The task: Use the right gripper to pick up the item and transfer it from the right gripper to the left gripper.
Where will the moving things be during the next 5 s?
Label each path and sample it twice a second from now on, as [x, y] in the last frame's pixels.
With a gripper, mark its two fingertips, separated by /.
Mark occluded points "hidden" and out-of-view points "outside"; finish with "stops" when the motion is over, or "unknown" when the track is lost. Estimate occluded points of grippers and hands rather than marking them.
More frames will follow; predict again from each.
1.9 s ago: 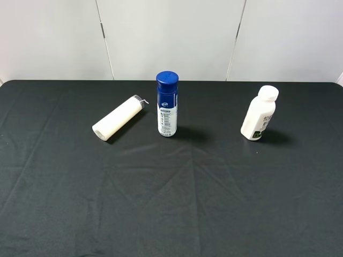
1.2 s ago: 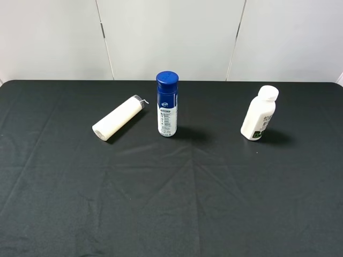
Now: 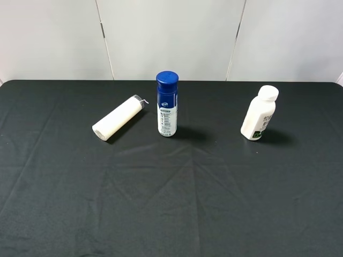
white milk bottle with green label: [259, 114] [259, 114] [259, 114] [259, 114] [259, 114] [259, 114] [260, 114] [263, 113] [265, 112] [268, 102] [269, 89]
right gripper: outside [281, 61]/[285, 60] [273, 74]/[277, 73] [262, 94]/[266, 93] [255, 110]/[268, 104] [252, 116]/[272, 108] [252, 116]/[271, 108] [257, 114]/[269, 109] [259, 113]/[271, 108] [262, 100]/[275, 97] [263, 88]/[277, 85]

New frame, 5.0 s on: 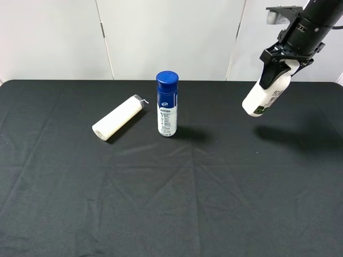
white milk bottle with green label: [269, 88] [265, 79] [269, 59] [267, 39] [267, 32] [272, 58] [268, 70] [247, 80] [225, 94] [212, 99] [200, 99]
right gripper: [263, 87]/[277, 84] [257, 77]/[273, 75] [260, 57]/[279, 57] [259, 33]/[279, 37] [260, 22]/[280, 30] [264, 47]/[283, 54] [261, 58]/[280, 65] [242, 70]/[260, 76] [222, 89]/[238, 90] [209, 97]/[225, 95] [198, 97]/[213, 95]

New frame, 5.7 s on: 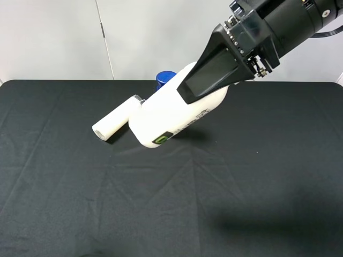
white milk bottle with green label: [184, 100] [183, 100] [181, 98] [179, 96] [178, 94] [177, 91] [176, 91] [177, 96] [178, 101] stops
left gripper: outside [47, 142]/[34, 84] [122, 151]/[100, 91] [165, 156]/[140, 94] [194, 152]/[166, 92] [191, 142]/[166, 92] [187, 135]/[167, 93] [184, 134]/[166, 98] [182, 139]/[165, 102] stops
right gripper: [182, 97]/[196, 94] [182, 96]/[195, 93] [179, 93]/[193, 91] [177, 90]/[192, 88] [177, 86]/[191, 86] [176, 81]/[190, 82] [174, 77]/[189, 80] [171, 73]/[195, 82] [168, 56]/[205, 72] [174, 33]/[210, 41] [189, 15]/[221, 17]

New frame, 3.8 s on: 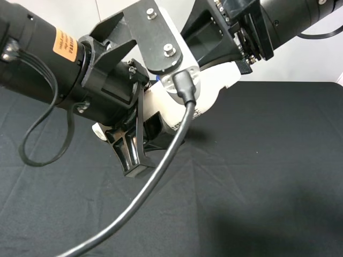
white milk bottle with green label: [178, 101] [178, 101] [178, 101] [178, 101] [179, 99] [180, 98] [180, 98] [180, 98] [180, 98] [163, 85] [147, 72]
left gripper: [182, 139]/[165, 102] [182, 140]/[165, 103] [182, 140]/[165, 103] [182, 140]/[165, 103] [183, 138]/[166, 101] [184, 138]/[166, 100] [184, 138]/[166, 100] [184, 138]/[166, 100] [184, 138]/[166, 100] [171, 123]/[148, 90] [158, 107]/[130, 79]
right gripper: [166, 65]/[203, 85] [171, 42]/[208, 54] [177, 18]/[214, 23] [230, 24]/[242, 24] outside outside outside outside outside outside outside

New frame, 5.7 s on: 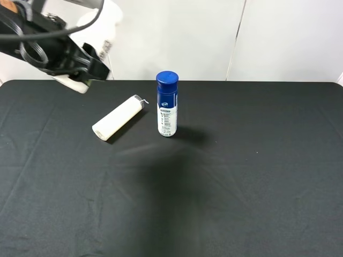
white milk bottle with green label: [90, 46] [37, 40] [41, 88] [46, 113] [50, 124] [52, 139] [56, 140] [59, 140] stops
left gripper: [107, 74]/[75, 56] [61, 66]/[27, 53] [60, 105]/[32, 97] [62, 126]/[37, 120] [66, 135]/[42, 129] [75, 134]/[35, 137] [74, 130]/[33, 133] [72, 123]/[31, 126] outside outside outside

